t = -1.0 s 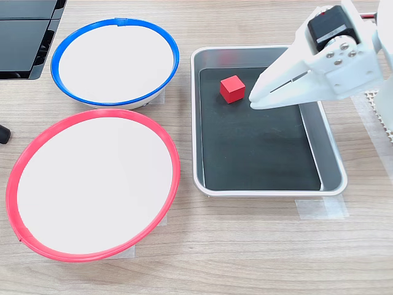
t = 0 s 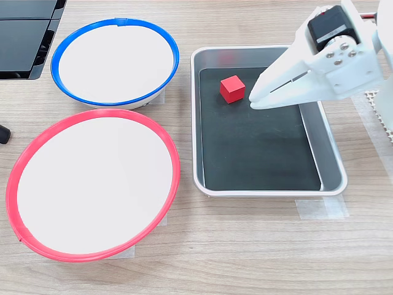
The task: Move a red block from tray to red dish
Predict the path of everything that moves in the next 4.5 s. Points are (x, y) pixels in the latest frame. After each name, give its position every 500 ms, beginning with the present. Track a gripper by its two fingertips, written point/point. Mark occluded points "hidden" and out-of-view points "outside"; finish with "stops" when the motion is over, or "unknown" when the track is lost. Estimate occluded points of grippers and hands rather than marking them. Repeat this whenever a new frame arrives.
red block: (232, 89) (232, 89) (232, 89) (232, 89) (205, 108) (160, 138) (117, 172) (89, 207) stops
white robot gripper: (251, 106)/(250, 99) (266, 98)/(265, 92) (254, 98)/(249, 82) (242, 98)/(232, 72) (206, 117)/(197, 91) (156, 149)/(149, 130) (113, 173)/(109, 158) (131, 154)/(127, 134) (227, 101)/(225, 93) (251, 106)/(250, 98)

